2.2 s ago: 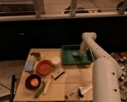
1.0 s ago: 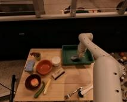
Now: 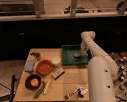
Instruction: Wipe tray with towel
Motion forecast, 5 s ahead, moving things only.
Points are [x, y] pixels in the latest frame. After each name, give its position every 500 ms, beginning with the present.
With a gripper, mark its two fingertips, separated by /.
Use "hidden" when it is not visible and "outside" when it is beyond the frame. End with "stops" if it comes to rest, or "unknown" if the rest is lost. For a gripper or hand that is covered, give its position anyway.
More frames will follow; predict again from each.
small grey towel: [78, 55] [75, 57] [76, 59] [78, 59] [77, 57] [75, 59] [77, 60] [78, 58] [78, 56] [77, 56] [77, 59]
robot's right gripper: [82, 56]/[82, 55] [78, 57]/[77, 56] [80, 59]/[80, 59] [83, 58]/[83, 58] [80, 56]/[80, 56] [78, 59]/[78, 58] [81, 60]/[81, 59] [83, 58]/[82, 57] [82, 55]/[81, 55] [82, 56]/[81, 56] [81, 59]/[81, 58]

